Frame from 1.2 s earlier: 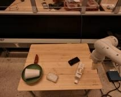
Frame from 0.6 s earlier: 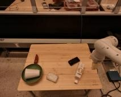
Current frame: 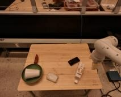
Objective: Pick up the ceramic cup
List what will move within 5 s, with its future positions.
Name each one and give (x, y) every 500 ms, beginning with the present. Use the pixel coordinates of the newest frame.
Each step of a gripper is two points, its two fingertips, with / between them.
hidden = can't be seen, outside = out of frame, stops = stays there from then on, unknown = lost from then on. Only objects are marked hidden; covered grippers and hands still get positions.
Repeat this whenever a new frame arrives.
robot's right gripper: (93, 69)/(90, 58) (93, 69)/(90, 57) (93, 69)/(90, 57) (93, 69)/(90, 57) (81, 65)/(78, 54) (54, 65)/(50, 53) (54, 65)/(50, 53) (46, 62)/(42, 50) (41, 64)/(37, 53) (35, 70)/(32, 59) (31, 73)/(28, 63)

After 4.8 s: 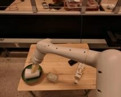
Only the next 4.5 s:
white ceramic cup: (32, 74) (32, 74) (32, 74) (32, 74) (32, 73) (32, 73) (32, 73) (33, 67) (33, 59) (34, 55)
robot's right gripper: (32, 72)/(29, 62) (31, 75)/(27, 65) (32, 76)/(30, 66) (31, 78)/(29, 68) (31, 79)/(29, 69) (30, 77)/(28, 71) (29, 74)/(29, 73) (30, 67)/(30, 66) (32, 55)/(31, 55) (31, 55)/(31, 54)

